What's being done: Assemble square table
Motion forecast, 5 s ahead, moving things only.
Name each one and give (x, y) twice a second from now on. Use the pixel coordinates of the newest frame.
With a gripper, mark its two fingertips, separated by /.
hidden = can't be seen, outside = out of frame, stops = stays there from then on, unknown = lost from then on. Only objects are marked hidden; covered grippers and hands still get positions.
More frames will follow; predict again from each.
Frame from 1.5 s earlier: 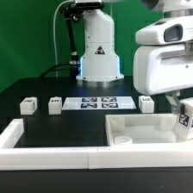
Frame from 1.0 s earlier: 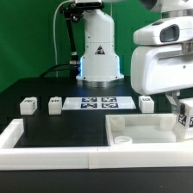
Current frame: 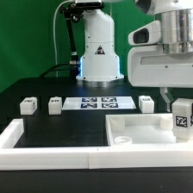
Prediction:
gripper: (177, 112)/outside (181, 111)/outside (174, 110)/outside (169, 114)/outside (172, 115)/outside (176, 115)/outside (180, 115)/outside (178, 115)/outside (181, 114)/outside (178, 113)/outside (173, 114)/outside

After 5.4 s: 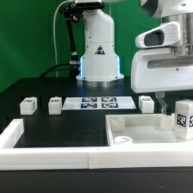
gripper: (172, 115)/outside (174, 116)/outside (180, 115)/outside (181, 115)/outside (178, 115)/outside (178, 114)/outside (180, 113)/(191, 116) (174, 111)/outside (168, 113)/outside (170, 115)/outside (180, 115)/outside

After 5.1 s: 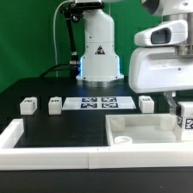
gripper: (180, 115)/outside (180, 114)/outside (180, 114)/outside (185, 113)/outside (179, 112)/outside (171, 113)/outside (169, 115)/outside (168, 116)/outside (177, 115)/outside (178, 114)/outside (180, 113)/outside

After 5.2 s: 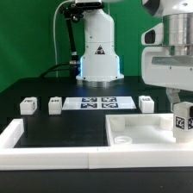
white tagged table leg: (185, 123) (185, 123) (185, 123) (185, 123) (185, 123) (186, 123) (184, 124) (179, 123) (177, 123) stops
white square tabletop: (149, 133) (149, 133) (149, 133) (149, 133) (149, 133) (149, 133) (148, 132) (146, 131) stops
gripper: (181, 113)/outside (177, 112)/outside (170, 113)/outside (169, 115)/outside (172, 116)/outside (178, 115)/outside (178, 115)/outside (170, 115)/(187, 116) (163, 112)/outside (156, 103)/(191, 103) (153, 106)/(188, 105)

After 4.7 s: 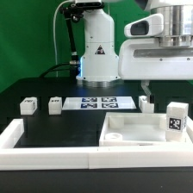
gripper: (156, 103)/(191, 104) (148, 104)/(181, 103) (146, 105)/(179, 104) (140, 96)/(170, 95) (136, 94)/(163, 92) (140, 95)/(165, 93) (137, 95)/(161, 94) (135, 96)/(159, 94) (137, 95)/(161, 93) (132, 97)/(156, 96) (133, 98)/(156, 98)

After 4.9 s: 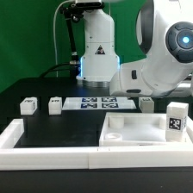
white tagged table leg: (146, 104) (146, 104) (146, 104) (144, 104) (141, 100) (138, 91) (137, 82) (139, 74) (138, 71) (135, 71) (125, 77)
gripper: (132, 99)/(156, 98) (133, 102)/(157, 102) (132, 103)/(155, 104) (138, 104)/(148, 104) (135, 102)/(146, 102) (129, 82)/(140, 82) (130, 85)/(141, 85) (131, 70)/(143, 70) (130, 78)/(142, 77) (127, 71)/(141, 71) (118, 76)/(132, 76)

